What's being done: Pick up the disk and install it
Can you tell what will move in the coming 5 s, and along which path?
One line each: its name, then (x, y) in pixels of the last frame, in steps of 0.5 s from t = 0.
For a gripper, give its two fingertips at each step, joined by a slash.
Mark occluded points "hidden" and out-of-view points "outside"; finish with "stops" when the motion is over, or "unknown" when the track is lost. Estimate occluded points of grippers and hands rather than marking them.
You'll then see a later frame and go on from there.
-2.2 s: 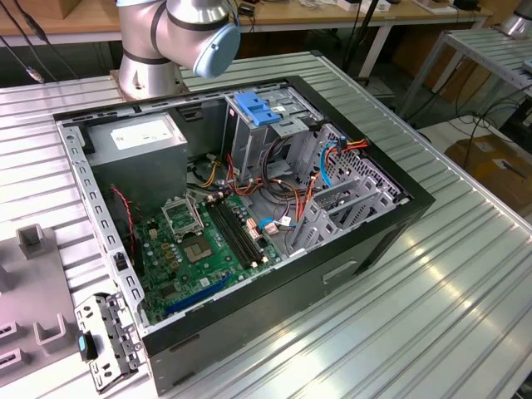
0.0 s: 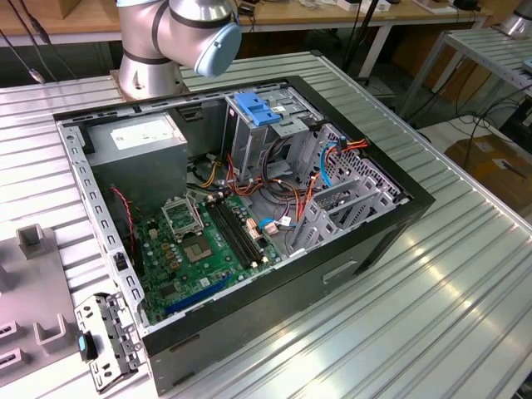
hard disk in blue caddy: hidden hidden hidden hidden hidden hidden hidden (5, 123) (7, 119) (9, 113) (10, 110)

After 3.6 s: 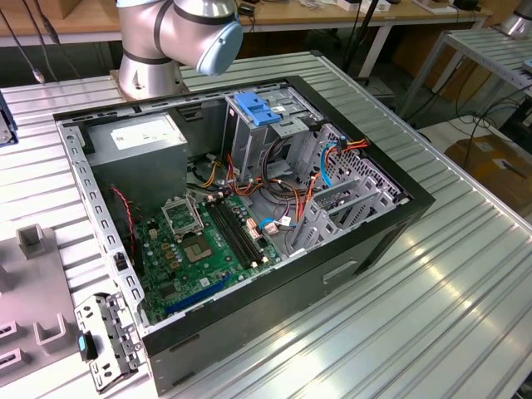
hard disk in blue caddy: (5, 123) (7, 117) (9, 112) (10, 110) (12, 106) (14, 98) (17, 91) (19, 85) (21, 83) (23, 80) (25, 77)

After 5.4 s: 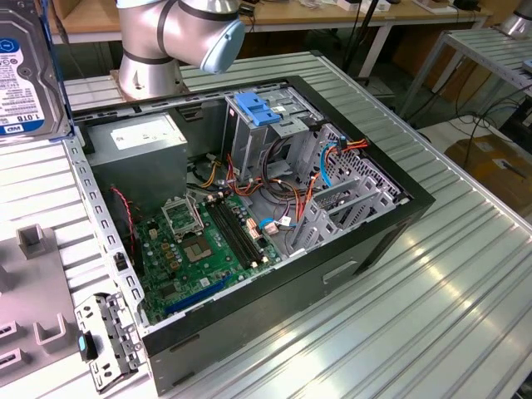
hard disk in blue caddy: (27, 76) (30, 75) (33, 74) (36, 73) (39, 73) (42, 72) (47, 71) (51, 70) (55, 69) (61, 67) (67, 66)
gripper: outside outside outside outside outside outside outside (3, 36)/(7, 52) (12, 36)/(17, 51) (20, 35)/(25, 50) (29, 34)/(35, 49)

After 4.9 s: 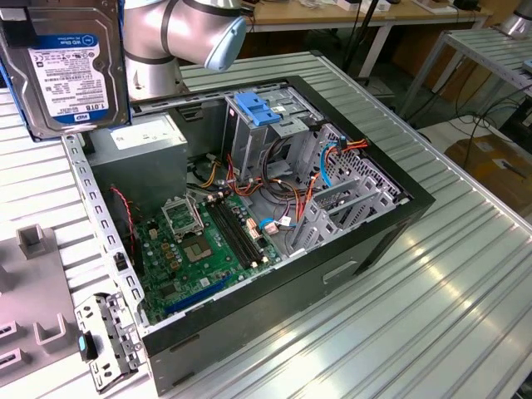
hard disk in blue caddy: (66, 67) (73, 65) (80, 64) (87, 64) (95, 64) (103, 63) (111, 63) (118, 64) (126, 64) (136, 64) (146, 64)
gripper: (27, 34)/(32, 50) (38, 34)/(43, 49) (46, 33)/(52, 48) (56, 32)/(62, 47) (66, 31)/(73, 46) (76, 31)/(83, 45) (81, 32)/(87, 46) (87, 33)/(94, 47) (98, 33)/(105, 47) (108, 33)/(116, 47) (117, 34)/(124, 47)

